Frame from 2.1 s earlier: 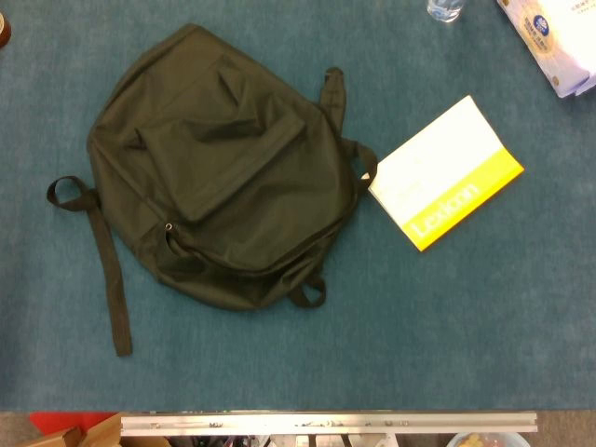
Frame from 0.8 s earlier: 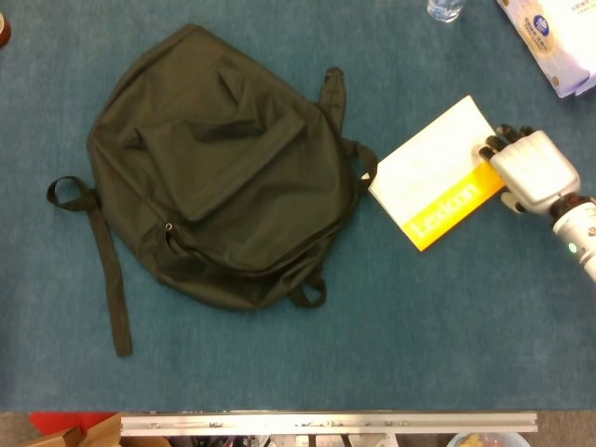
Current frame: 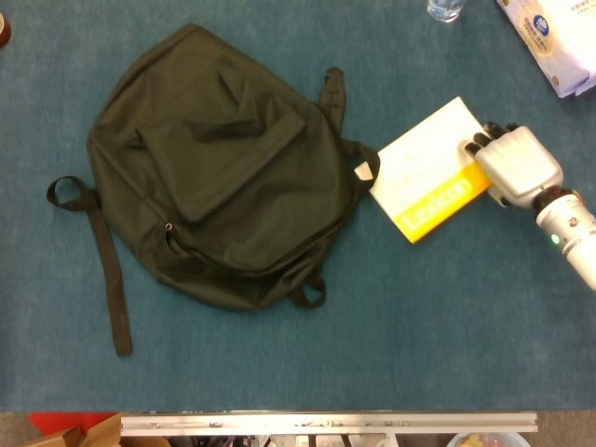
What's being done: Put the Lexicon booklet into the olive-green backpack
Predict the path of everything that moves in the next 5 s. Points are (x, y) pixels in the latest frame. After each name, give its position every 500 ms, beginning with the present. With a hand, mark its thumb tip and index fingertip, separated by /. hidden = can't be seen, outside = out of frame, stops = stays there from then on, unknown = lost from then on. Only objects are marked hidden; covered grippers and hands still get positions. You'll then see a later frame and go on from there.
white and yellow Lexicon booklet: (435, 169) (413, 152) (411, 142) (429, 121) (475, 105) (524, 92) (538, 96) (551, 99) (558, 100) (535, 128) (488, 175)
left robot hand: outside outside outside outside (60, 246)/(92, 181) (135, 272)/(185, 223) (188, 281)/(238, 236) (214, 266)/(254, 226) (226, 239)/(246, 215) (232, 214)/(239, 202) (230, 190)/(232, 172)
right robot hand: (485, 182)/(467, 149) (464, 166)/(448, 142) (456, 151)/(449, 135) (476, 138)/(470, 121) (534, 122)/(527, 98) (590, 119)/(586, 94) outside outside outside outside (560, 194)/(551, 176)

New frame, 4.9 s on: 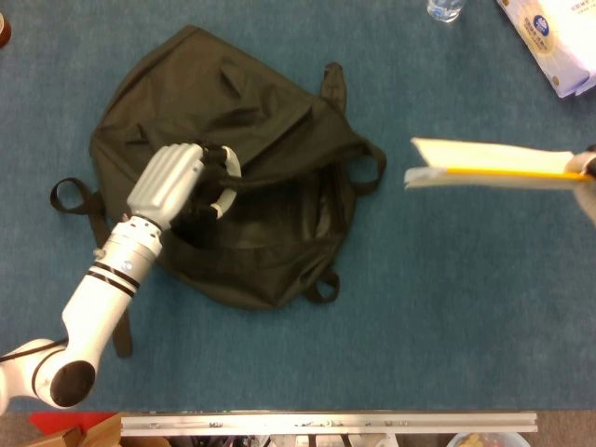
white and yellow Lexicon booklet: (503, 166) (428, 202) (351, 194) (302, 185) (262, 184) (261, 199) (254, 200) (243, 192) (239, 191) (247, 192) (249, 192)
left robot hand: (233, 192)/(237, 176) (218, 182)/(217, 159) (205, 173)/(201, 144) (194, 167)/(185, 135) (186, 165)/(174, 131) (182, 168)/(169, 132) (179, 171)/(167, 135) (177, 173)/(165, 137) (174, 174)/(161, 138) (173, 176)/(160, 139) (175, 179)/(163, 142)
right robot hand: (575, 186)/(567, 169) (495, 213)/(484, 198) (403, 201)/(392, 189) (344, 194)/(331, 183) (301, 195)/(287, 184) (297, 208)/(283, 199) (288, 209)/(274, 201) (275, 204)/(259, 195) (269, 207)/(251, 195) (285, 210)/(253, 178) (306, 218)/(258, 170)

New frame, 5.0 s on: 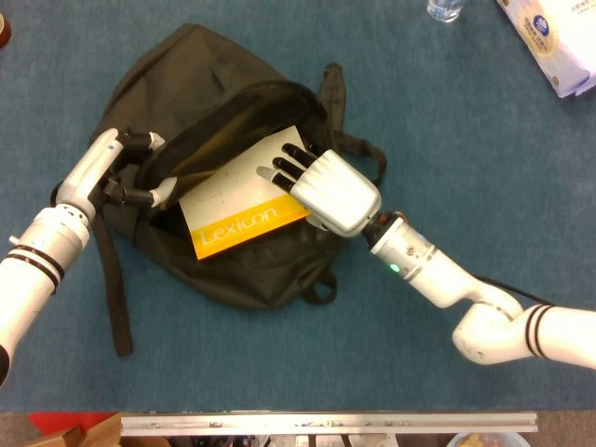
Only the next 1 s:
left robot hand: (175, 179)/(163, 142) (170, 181)/(157, 143) (179, 208)/(185, 184)
right robot hand: (306, 218)/(258, 170) (342, 224)/(290, 172) (437, 189)/(401, 138)

